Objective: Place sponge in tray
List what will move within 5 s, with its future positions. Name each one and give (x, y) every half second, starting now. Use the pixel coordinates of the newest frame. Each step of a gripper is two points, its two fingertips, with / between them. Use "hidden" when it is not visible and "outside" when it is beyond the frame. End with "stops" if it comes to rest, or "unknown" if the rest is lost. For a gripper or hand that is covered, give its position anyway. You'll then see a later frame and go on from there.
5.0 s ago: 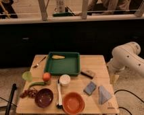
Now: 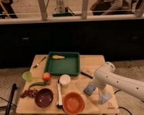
blue sponge: (90, 88) (90, 88) (90, 88) (90, 88) (90, 88) (90, 88) (90, 89) (92, 87) (94, 84) (96, 82) (98, 79)
robot's right gripper: (104, 95)/(90, 84) (103, 94)/(88, 85) (102, 94)/(88, 85) (102, 93)/(88, 85) (101, 94)/(87, 85) (99, 94)/(86, 85) (96, 94)/(88, 88) (94, 91)/(92, 90) (97, 86)/(96, 86) (102, 82)/(101, 81) (98, 78)/(97, 78)

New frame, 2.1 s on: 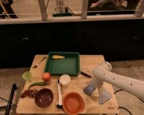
blue sponge: (90, 88) (90, 88) (90, 89) (92, 87) (94, 84) (96, 81) (98, 78) (95, 77) (93, 75) (90, 73) (88, 72)
robot's right gripper: (100, 94)/(87, 85) (99, 95)/(86, 85) (95, 93)/(88, 88) (94, 90)/(93, 89) (98, 85)/(97, 84) (103, 81)/(102, 80) (97, 78)/(96, 78) (94, 75)/(93, 74) (91, 71)/(90, 70) (87, 67)/(86, 66) (83, 64)/(83, 63)

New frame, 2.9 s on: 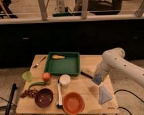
blue sponge: (98, 79) (96, 77) (93, 75) (91, 74) (88, 72) (86, 70) (83, 69) (81, 67) (78, 65) (76, 64) (73, 62)
robot's right gripper: (98, 78)/(97, 78) (95, 75)/(94, 74) (91, 71)/(90, 71) (87, 67)/(87, 67) (84, 65)/(83, 64) (81, 62)/(80, 62) (78, 61)/(77, 60) (75, 61)/(74, 60) (73, 62)/(73, 61) stops

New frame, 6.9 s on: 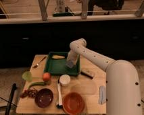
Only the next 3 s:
blue sponge: (70, 63) (68, 64) (67, 64) (68, 65) (69, 66) stops
robot's right gripper: (70, 63)/(69, 63) (68, 63)/(67, 63) (68, 65)/(64, 63) (71, 66)/(60, 61) (72, 66)/(60, 61) stops

